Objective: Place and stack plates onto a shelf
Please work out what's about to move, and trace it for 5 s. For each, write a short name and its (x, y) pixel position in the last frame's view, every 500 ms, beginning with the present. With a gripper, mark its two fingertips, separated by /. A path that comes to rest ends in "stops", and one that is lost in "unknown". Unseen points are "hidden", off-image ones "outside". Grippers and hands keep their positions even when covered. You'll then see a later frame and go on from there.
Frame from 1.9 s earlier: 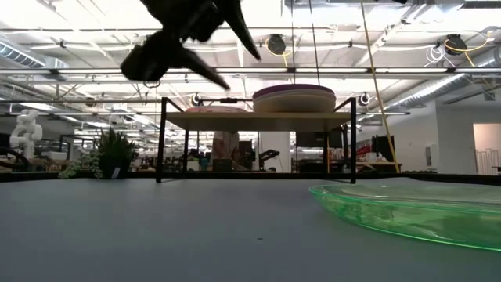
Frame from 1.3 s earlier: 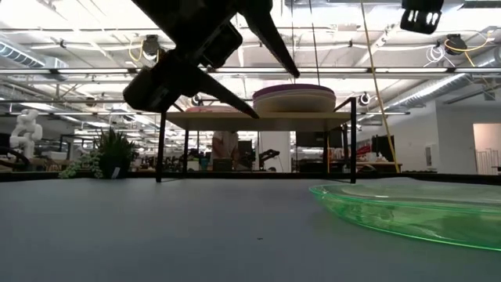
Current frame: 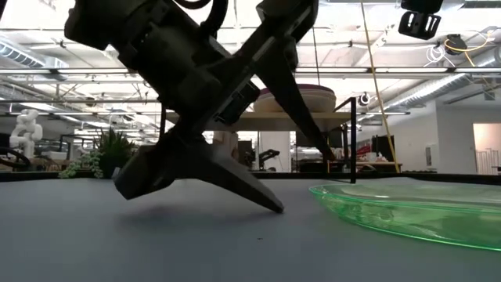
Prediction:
translucent green plate: (446, 213) (446, 213) (451, 213) (463, 213) (468, 213) (468, 213) (468, 213) (468, 213) (468, 213) (468, 213) (458, 217)
robot's left gripper: (281, 210)/(330, 161) (296, 203)/(344, 151) (314, 215)/(357, 164) (326, 201)/(339, 185) (307, 219)/(335, 189) (300, 227)/(338, 187) (304, 224)/(334, 191) (313, 219)/(343, 184) (315, 217)/(344, 183) (317, 215)/(346, 180) (319, 213)/(348, 178)
robot's right gripper: outside outside outside outside outside outside/(399, 6) (460, 59)/(463, 78) outside outside outside outside

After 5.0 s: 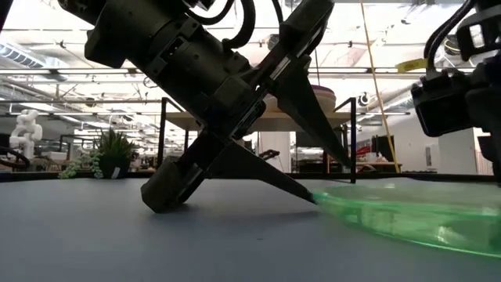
translucent green plate: (458, 217) (472, 173) (485, 214) (482, 217) (476, 219) (474, 213) (466, 185) (464, 162) (473, 82) hidden (283, 1)
robot's left gripper: (319, 213)/(348, 178) (329, 203)/(357, 167) (350, 188)/(377, 146) (341, 195)/(364, 165) (314, 222)/(339, 196) (313, 225)/(358, 179) (338, 202)/(357, 180) (350, 187)/(351, 186) (395, 124)/(395, 124) (362, 17)/(362, 17) outside
robot's right gripper: outside outside outside outside outside outside (494, 167)/(494, 167) (479, 148)/(483, 160) (448, 106)/(458, 138) (420, 46)/(426, 80) (418, 45)/(424, 76)

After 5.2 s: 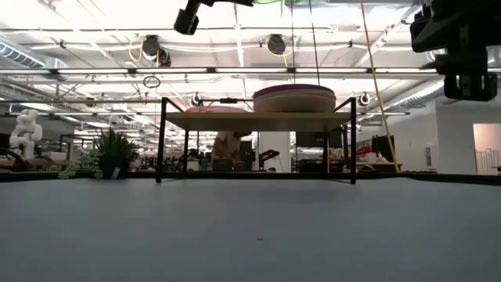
translucent green plate: (283, 1) (269, 9) (254, 18) (238, 24) (218, 21) (214, 48) (214, 65) (214, 78) (214, 91) (216, 96) (216, 100)
robot's left gripper: (255, 3)/(255, 2) (238, 21)/(238, 20) (231, 33)/(231, 32) (214, 35)/(214, 35) (196, 19)/(196, 19) (186, 43)/(186, 43) (187, 62)/(187, 62) (190, 77)/(191, 77) (189, 84)/(189, 83) (188, 88)/(189, 88) (186, 90)/(190, 88)
robot's right gripper: (416, 40)/(419, 64) (380, 7)/(380, 8) outside outside outside outside outside stops

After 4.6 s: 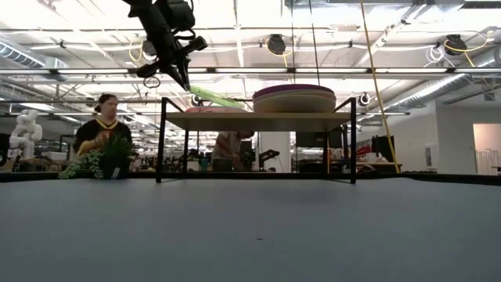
translucent green plate: (216, 97) (216, 101) (216, 106) stops
robot's left gripper: (188, 89)/(189, 88) (186, 90)/(190, 88) (190, 79)/(194, 77) (192, 36)/(192, 35) outside outside outside outside outside (141, 32)/(140, 31) (144, 30)/(144, 30)
robot's right gripper: outside outside outside outside outside outside outside outside outside outside (343, 16)/(343, 16)

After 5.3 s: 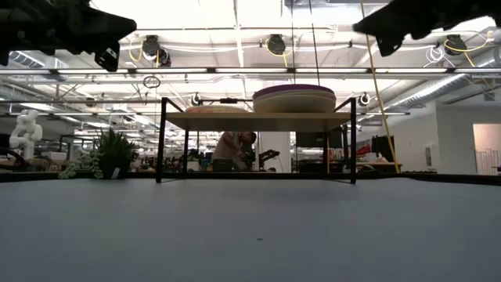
robot's left gripper: (134, 23)/(134, 22) (131, 42)/(131, 42) (128, 55)/(128, 55) (121, 44)/(121, 44) (115, 36)/(115, 36) (112, 57)/(112, 56) (103, 51)/(103, 51) (101, 55)/(101, 55) (103, 57)/(103, 57) (105, 54)/(104, 54) (106, 53)/(106, 53)
robot's right gripper: (351, 25)/(351, 25) (373, 34)/(373, 34) (388, 48)/(388, 48) (384, 79)/(384, 79) (384, 87)/(384, 87) (386, 96)/(386, 96) (387, 99)/(387, 99) (399, 86)/(399, 86) (397, 72)/(397, 72) (402, 69)/(402, 69) (402, 68)/(402, 68)

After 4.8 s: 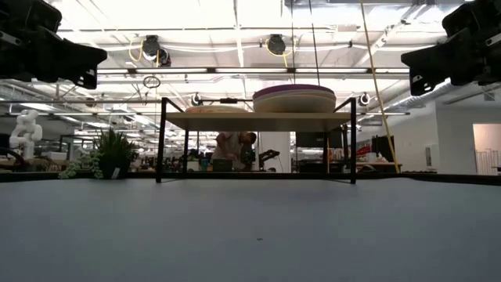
robot's left gripper: (103, 54)/(102, 54) (105, 54)/(105, 54) (113, 62)/(113, 62) stops

